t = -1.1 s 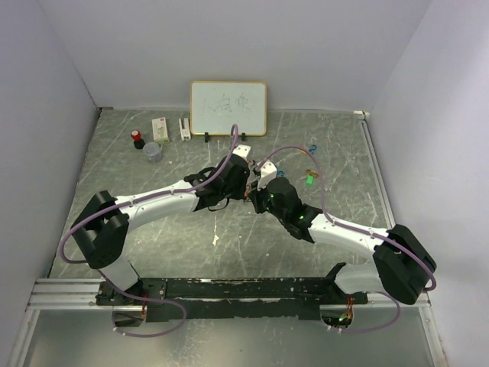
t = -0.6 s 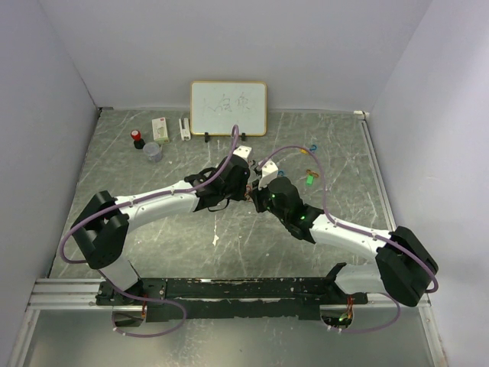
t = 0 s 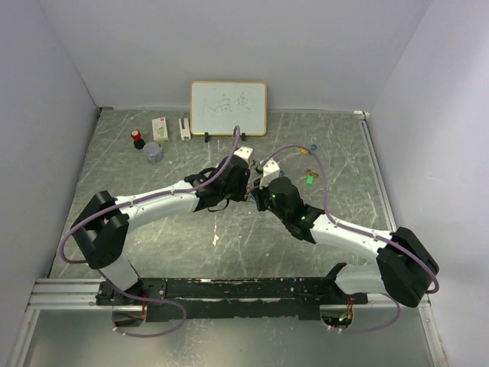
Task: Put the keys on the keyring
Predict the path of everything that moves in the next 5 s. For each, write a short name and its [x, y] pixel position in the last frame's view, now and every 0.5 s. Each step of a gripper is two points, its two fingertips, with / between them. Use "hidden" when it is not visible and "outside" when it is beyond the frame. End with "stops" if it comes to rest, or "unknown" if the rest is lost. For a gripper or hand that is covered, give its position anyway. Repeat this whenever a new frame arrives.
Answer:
red carabiner keyring: [246, 196] [245, 198] [242, 197] [224, 199] [222, 199] [222, 198] [230, 197] [238, 196] [243, 194] stops
key with black tag: [253, 196] hidden [243, 209] [242, 209] [242, 209] [245, 208] [248, 203] [248, 201] stops
robot's left gripper: [246, 192]/[246, 192] [245, 194]/[245, 194] [243, 194]/[243, 194] [221, 200]/[221, 200] [219, 199]/[219, 199] [219, 199]/[219, 199] [230, 198]/[230, 198] [240, 197]/[240, 197] [243, 195]/[243, 195] stops
robot's right gripper: [251, 191]/[252, 191] [253, 189]/[254, 188] [253, 189]/[255, 188] [245, 208]/[255, 205] [246, 214]/[251, 212] [248, 212]/[249, 212] [249, 196]/[250, 196] stops

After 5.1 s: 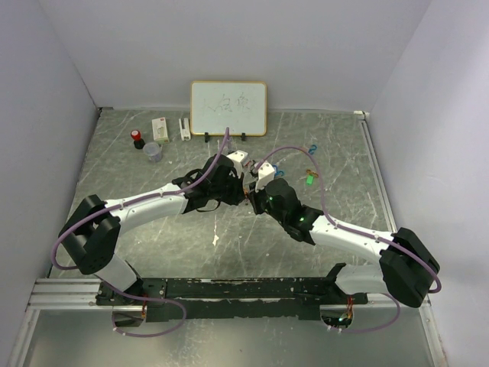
red carabiner keyring: [246, 196] [247, 196] [248, 198] hidden hidden [251, 199] hidden hidden [281, 203] [280, 204] [277, 203]
key with black tag: [250, 199] [251, 199] [253, 198] hidden hidden [255, 199] hidden hidden hidden [286, 204] [284, 204]
robot's left gripper: [245, 197]/[245, 197] [246, 198]/[246, 198] [246, 200]/[246, 200] [242, 197]/[251, 202] [233, 190]/[250, 197] [219, 184]/[240, 190] [210, 182]/[232, 185] [208, 184]/[231, 186] [206, 185]/[229, 187] [205, 186]/[228, 187] [202, 179]/[226, 179]
robot's right gripper: [247, 194]/[248, 194] [249, 193]/[250, 192] [251, 193]/[252, 192] [251, 193]/[252, 192] [253, 193]/[253, 192] [255, 192]/[255, 192] [254, 191]/[255, 191] [277, 185]/[278, 185] [286, 189]/[287, 189] [279, 193]/[295, 194] [272, 165]/[299, 169]

